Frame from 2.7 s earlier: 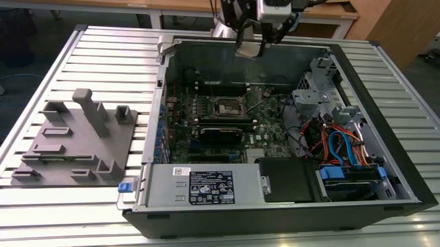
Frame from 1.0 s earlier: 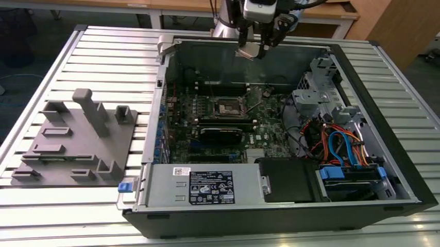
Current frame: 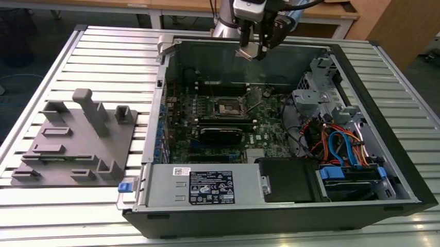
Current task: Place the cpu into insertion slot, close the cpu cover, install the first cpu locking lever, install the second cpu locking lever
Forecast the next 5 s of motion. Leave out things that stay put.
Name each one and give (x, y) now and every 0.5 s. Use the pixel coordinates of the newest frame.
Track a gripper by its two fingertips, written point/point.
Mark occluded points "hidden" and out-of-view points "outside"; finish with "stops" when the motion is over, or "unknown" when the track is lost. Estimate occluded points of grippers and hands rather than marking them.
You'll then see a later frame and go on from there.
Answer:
gripper: (257, 65)/(243, 54) (255, 66)/(242, 54) (255, 66)/(242, 54) (254, 67)/(243, 55) (254, 68)/(244, 55) (253, 68)/(244, 55) (253, 68)/(244, 55) (252, 69)/(243, 56) (251, 71)/(242, 58) stops

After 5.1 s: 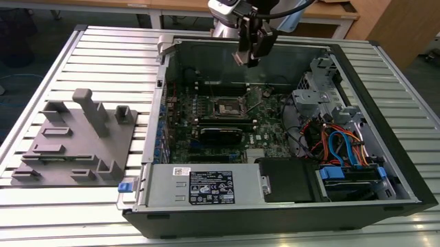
silver square CPU: (244, 57) (243, 59) (243, 60) (242, 61) (242, 62) (242, 63) (242, 64) (241, 67) (240, 69) stops
gripper: (249, 73)/(242, 60) (248, 74)/(241, 61) (247, 76)/(241, 63) (247, 77)/(241, 63) (247, 77)/(241, 63) (247, 78)/(241, 64) (246, 80)/(240, 66) (244, 82)/(240, 68) (243, 84)/(239, 70) stops

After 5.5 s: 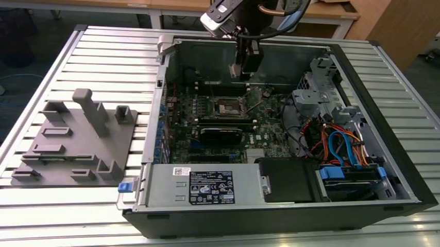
silver square CPU: (239, 71) (239, 72) (239, 73) (238, 74) (238, 74) (238, 75) (238, 76) stops
gripper: (242, 86)/(239, 72) (242, 87)/(239, 73) (242, 89)/(239, 75) (241, 90)/(238, 76) (240, 90)/(237, 77) (240, 90)/(237, 77) (240, 90)/(237, 77) (240, 90)/(237, 77) (240, 92)/(237, 79) stops

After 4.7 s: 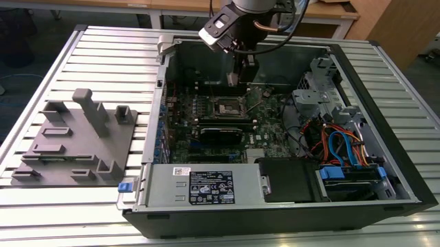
silver square CPU: (236, 79) (236, 79) (236, 81) (236, 82) (236, 83) (236, 85) (235, 86) (235, 88) (234, 90) (234, 91) (233, 93)
gripper: (239, 94)/(237, 81) (239, 94)/(237, 81) (239, 95)/(236, 82) (239, 97)/(236, 83) (239, 98)/(236, 84) (238, 99)/(236, 86) (238, 101)/(235, 88) (237, 103)/(235, 90) (237, 105)/(234, 92) stops

